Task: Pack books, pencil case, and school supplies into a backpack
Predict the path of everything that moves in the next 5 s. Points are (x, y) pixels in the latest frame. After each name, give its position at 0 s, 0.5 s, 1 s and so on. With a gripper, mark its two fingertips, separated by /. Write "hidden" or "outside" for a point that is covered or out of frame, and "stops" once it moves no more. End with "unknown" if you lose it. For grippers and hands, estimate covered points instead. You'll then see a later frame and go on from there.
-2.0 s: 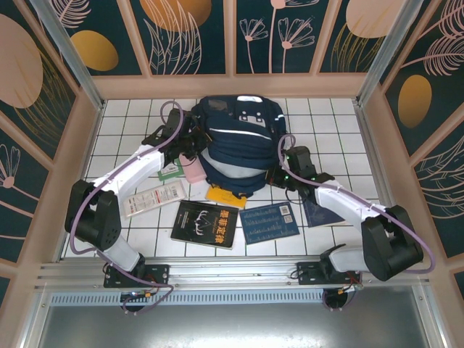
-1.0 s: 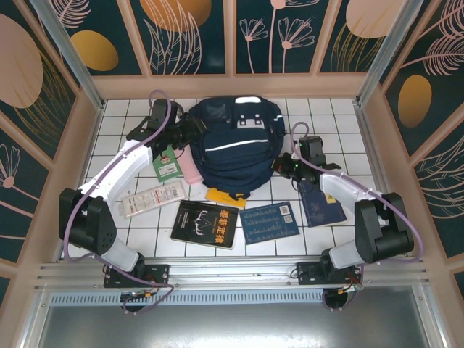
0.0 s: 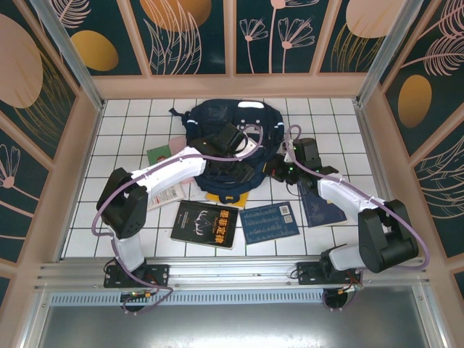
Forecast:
navy backpack: (233, 147) (233, 147) (233, 145) (232, 144) (232, 142) (235, 141) (239, 141) stops
robot's left gripper: (237, 160)/(250, 171) (240, 167)/(252, 179) (242, 161)/(242, 162) (239, 156)/(239, 156) (238, 148)/(238, 149) (236, 144)/(236, 144) (259, 133)/(260, 134) (242, 144)/(256, 155) (231, 150)/(245, 166) (243, 153)/(255, 169) (241, 187)/(254, 193)
robot's right gripper: (263, 168)/(263, 168) (262, 168)/(262, 168) (263, 167)/(263, 167) (270, 158)/(270, 158) (274, 149)/(274, 149) (284, 138)/(295, 143) (281, 153)/(291, 160) (291, 152)/(300, 160) (285, 158)/(294, 165) (286, 162)/(295, 169) (281, 198)/(295, 207)

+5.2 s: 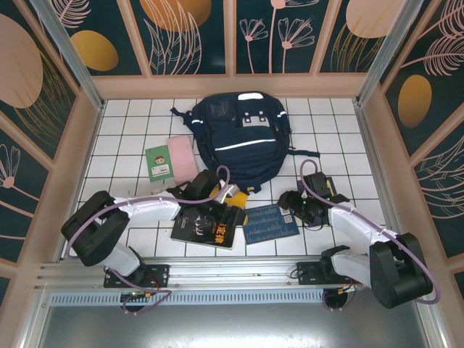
teal-blue book with barcode: (269, 223) (268, 222) (262, 221) (262, 216) (261, 204) (260, 192) (256, 190) (255, 184) (254, 172) (252, 161) (252, 159)
robot's left gripper: (236, 219)/(248, 221) (241, 224)/(254, 222) (240, 223)/(254, 222) (238, 221)/(254, 221) (213, 189)/(231, 189) (221, 176)/(237, 179) (231, 171)/(241, 180) (240, 175)/(243, 179) (241, 175)/(242, 176) (237, 164)/(237, 165) (239, 158)/(240, 158)
robot's right gripper: (280, 204)/(294, 212) (276, 205)/(289, 212) (271, 203)/(279, 208) (273, 210)/(275, 210) (274, 189)/(275, 189) (268, 179)/(268, 179) (264, 185)/(264, 185) (265, 173)/(266, 173) (268, 165)/(271, 166) (276, 152)/(290, 159) (276, 142)/(292, 145)

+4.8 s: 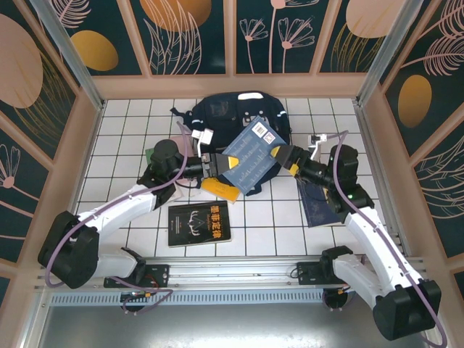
teal-blue book with barcode: (254, 155) (249, 167) (246, 184) (251, 184) (282, 165) (300, 159) (304, 161) (304, 165) stops
robot's left gripper: (238, 160)/(238, 160) (233, 171)/(234, 173) (230, 185)/(230, 187) (229, 186)/(230, 188) (214, 149)/(228, 159) (226, 140)/(242, 153) (236, 138)/(250, 152) (239, 144)/(253, 159) (240, 150)/(253, 164) (251, 149)/(252, 150) (252, 133)/(253, 134)
robot's right gripper: (272, 152)/(282, 159) (270, 157)/(286, 150) (261, 178)/(274, 163) (259, 179)/(260, 177) (288, 156)/(290, 155) (313, 155)/(315, 156) (314, 160)/(316, 161) (313, 164)/(315, 165) stops

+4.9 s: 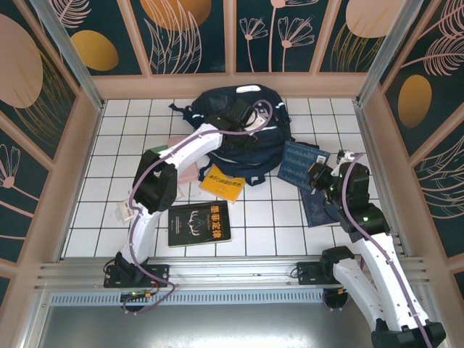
navy backpack: (241, 133) (241, 133) (241, 134) (241, 134) (241, 134) (243, 136) (243, 136) (245, 135) (247, 131) (248, 126) (248, 125)
teal-blue book with barcode: (303, 165) (294, 165) (308, 161) (299, 175) (291, 186) (289, 186) (289, 186) (300, 167) (300, 148) (287, 134) (278, 127)
robot's left gripper: (253, 140)/(253, 140) (247, 96)/(247, 97) (237, 116)/(252, 123) (245, 119)/(259, 125) (251, 133)/(260, 135) (256, 140)/(259, 140) (259, 143)/(260, 143) (261, 122)/(261, 122) (259, 89)/(259, 89) (259, 79)/(259, 78) (257, 76)/(257, 75)
robot's right gripper: (313, 165)/(315, 166) (306, 164)/(307, 165) (317, 160)/(319, 162) (311, 176)/(313, 177) (300, 184)/(301, 185) (299, 183)/(300, 185) (299, 183)/(300, 184) (316, 168)/(317, 170) (308, 154)/(309, 155) (293, 127)/(294, 129) (273, 115)/(274, 116)

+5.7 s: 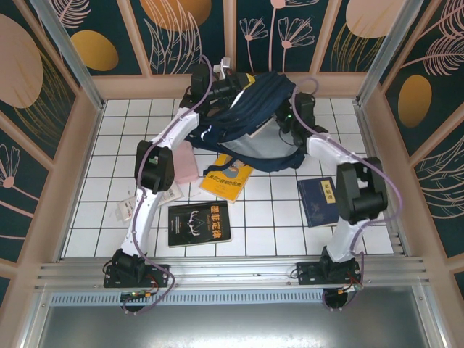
navy backpack: (248, 124) (250, 130) (251, 134) stops
navy book with yellow label: (321, 202) (321, 202) (321, 202) (303, 204) (273, 210) (266, 212) (264, 212) (264, 209) (265, 200) (264, 185) (263, 173)
robot's left gripper: (253, 77)/(253, 77) (248, 96)/(256, 90) (268, 153)/(280, 154) (256, 181)/(268, 184) (246, 185)/(260, 189) (248, 203)/(260, 205) (248, 205)/(260, 207) (248, 206)/(259, 208) (234, 198)/(246, 197) (250, 188)/(256, 184) (255, 173)/(255, 173)
robot's right gripper: (267, 99)/(278, 113) (302, 130)/(316, 144) (335, 172)/(351, 192) (315, 176)/(332, 192) (269, 196)/(285, 206) (272, 202)/(284, 209) (272, 206)/(279, 211) (275, 205)/(276, 206) (278, 192)/(278, 192) (278, 179)/(278, 180) (279, 165)/(282, 168)

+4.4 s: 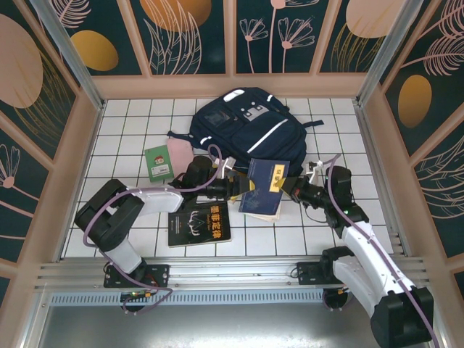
navy book with yellow label: (264, 189) (265, 171) (256, 178) (247, 186) (238, 193) (238, 178) (274, 148) (304, 150) (316, 152) stops
robot's left gripper: (247, 190)/(255, 186) (255, 177)/(255, 176) (237, 166)/(238, 167) (223, 183)/(223, 186) (219, 191)/(219, 194) (218, 186)/(220, 197) (221, 157)/(233, 177) (263, 124)/(278, 129) (262, 131)/(273, 128) (269, 136)/(278, 132) (275, 139)/(282, 136)
robot's right gripper: (278, 183)/(278, 183) (279, 170)/(280, 170) (280, 159)/(296, 155) (252, 191)/(262, 167) (251, 195)/(256, 170) (243, 192)/(244, 190) (295, 150)/(298, 149) (321, 159)/(323, 159) (324, 161)/(326, 162) (322, 162)/(324, 163) (319, 164)/(321, 164)

